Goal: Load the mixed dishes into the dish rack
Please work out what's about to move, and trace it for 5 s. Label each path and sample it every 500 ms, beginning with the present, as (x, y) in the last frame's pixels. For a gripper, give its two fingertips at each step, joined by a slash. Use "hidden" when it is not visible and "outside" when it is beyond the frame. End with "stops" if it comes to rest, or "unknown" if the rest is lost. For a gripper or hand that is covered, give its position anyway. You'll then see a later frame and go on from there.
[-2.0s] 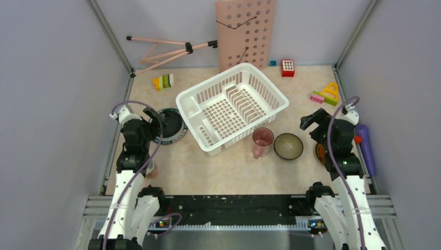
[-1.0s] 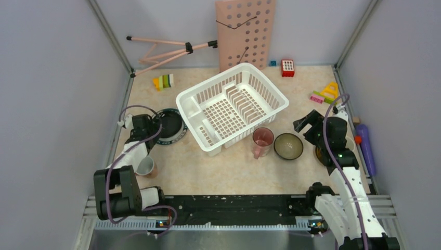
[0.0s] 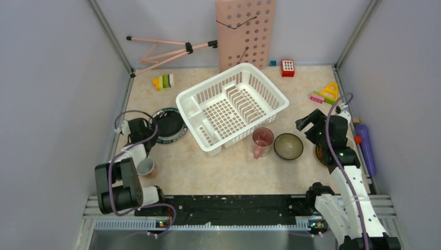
black plate: (169, 124) (159, 120) (157, 111) (160, 81) (216, 77) (235, 79) (232, 73) (231, 76) (232, 81) stops
robot's left gripper: (157, 134)/(157, 134) (148, 131)/(148, 131) (144, 121)/(144, 121) (143, 91)/(143, 91) (197, 76)/(197, 76) (220, 76)/(220, 76) (221, 70)/(221, 70) (221, 73)/(221, 73) (224, 78)/(224, 78) (221, 77)/(229, 82) (217, 73)/(230, 77)
robot's right gripper: (298, 121)/(311, 132) (301, 113)/(314, 125) (297, 104)/(309, 114) (296, 101)/(309, 110) (299, 100)/(312, 109) (299, 101)/(312, 110) (298, 100)/(310, 109) (297, 99)/(309, 108) (297, 99)/(309, 108) (295, 102)/(311, 114) (270, 125)/(284, 129)

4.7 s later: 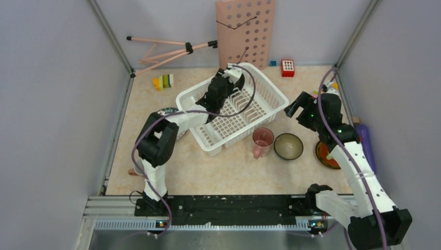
pink patterned mug: (263, 141) (263, 141) (262, 141) (263, 145) (269, 135) (269, 117) (248, 103) (240, 95) (243, 90) (235, 87) (228, 85)
robot's left gripper: (220, 76)/(228, 80) (215, 80)/(228, 82) (210, 99)/(223, 100) (213, 102)/(225, 102) (229, 113)/(237, 112) (223, 112)/(231, 109) (218, 113)/(222, 110) (231, 113)/(232, 113) (230, 111)/(232, 108) (231, 106)/(231, 104) (236, 104)/(234, 102)
robot's right gripper: (286, 109)/(301, 118) (270, 135)/(283, 139) (265, 138)/(274, 141) (270, 144)/(270, 144) (280, 134)/(281, 134) (286, 114)/(286, 114) (260, 99)/(260, 99) (248, 92)/(248, 92) (255, 89)/(256, 89) (245, 89)/(245, 89) (236, 86)/(236, 86)

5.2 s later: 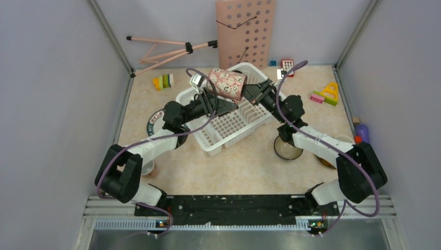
pink patterned mug: (227, 84) (229, 85) (217, 84) (220, 89) (225, 96) (224, 102) (227, 105) (233, 106) (235, 108) (235, 110) (236, 113)
robot's left gripper: (238, 106)/(237, 104) (239, 108)/(239, 108) (224, 107)/(226, 107) (215, 109)/(218, 110) (217, 107)/(221, 108) (218, 111)/(221, 112) (218, 116)/(221, 117) (222, 117)/(225, 119) (223, 117)/(226, 119) (224, 117)/(227, 119) (217, 116)/(232, 122)
robot's right gripper: (235, 85)/(235, 85) (234, 84)/(235, 84) (243, 89)/(248, 92) (257, 90)/(269, 93) (262, 92)/(275, 96) (247, 86)/(263, 90) (233, 85)/(251, 91) (225, 93)/(243, 101) (225, 100)/(243, 109) (226, 111)/(231, 114) (227, 112)/(228, 113)

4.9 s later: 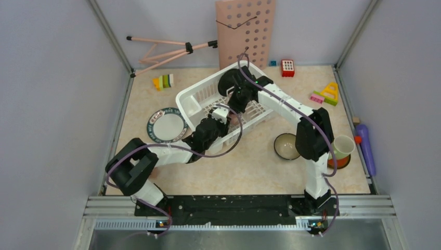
pink patterned mug: (236, 113) (237, 112) (223, 105) (220, 95) (219, 95) (216, 99) (214, 101) stops
robot's left gripper: (221, 117)/(230, 122) (205, 110)/(225, 115) (179, 111)/(197, 107) (182, 109)/(199, 105) (181, 111)/(198, 105) (195, 91)/(209, 81) (197, 102)/(212, 89) (201, 104)/(216, 92) stops
robot's right gripper: (226, 112)/(227, 113) (229, 113)/(230, 113) (217, 113)/(218, 113) (219, 103)/(219, 103) (214, 103)/(214, 103) (214, 107)/(215, 107) (213, 113)/(213, 113) (213, 115)/(213, 115) (211, 116)/(212, 116) (211, 115)/(212, 114) (211, 112)/(211, 112)

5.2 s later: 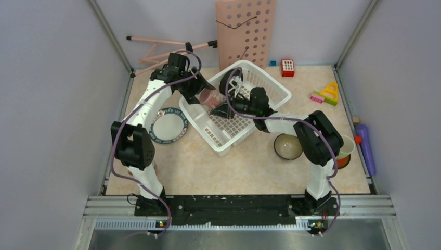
pink patterned mug: (211, 99) (212, 98) (219, 104) (212, 103) (211, 104) (213, 106) (216, 110) (215, 108) (212, 105) stops
robot's left gripper: (203, 101)/(213, 90) (202, 100)/(214, 88) (207, 101)/(221, 92) (202, 96)/(218, 90) (200, 95)/(219, 91) (199, 94)/(217, 88) (192, 85)/(211, 80) (163, 102)/(181, 92) (146, 133)/(160, 119) (156, 152)/(165, 137) (160, 147)/(165, 133)
robot's right gripper: (210, 112)/(210, 111) (209, 113)/(214, 105) (228, 97)/(241, 91) (245, 94)/(261, 96) (250, 101)/(267, 103) (226, 101)/(227, 101) (221, 98)/(226, 99) (217, 101)/(221, 103) (215, 100)/(226, 104) (225, 89)/(239, 91) (236, 89)/(250, 91)

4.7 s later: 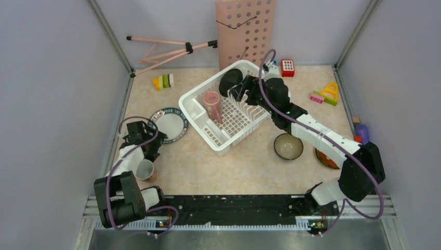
white plate with green rim: (167, 126) (169, 123) (166, 121) (149, 120) (141, 93) (190, 63) (234, 58) (238, 65) (237, 73) (236, 80) (235, 82)
robot's left gripper: (159, 153)/(166, 138) (162, 142)/(164, 130) (159, 135)/(159, 135) (142, 136)/(142, 136) (129, 111)/(129, 111) (172, 72)/(172, 72) (216, 60)/(216, 60) (223, 62)/(223, 62) (225, 72)/(225, 72) (223, 83)/(223, 83) (224, 86)/(224, 86)
robot's right gripper: (231, 89)/(246, 91) (240, 88)/(254, 90) (243, 89)/(256, 92) (244, 90)/(258, 91) (243, 91)/(257, 92) (247, 90)/(261, 90) (262, 90)/(277, 90) (269, 95)/(284, 95) stops

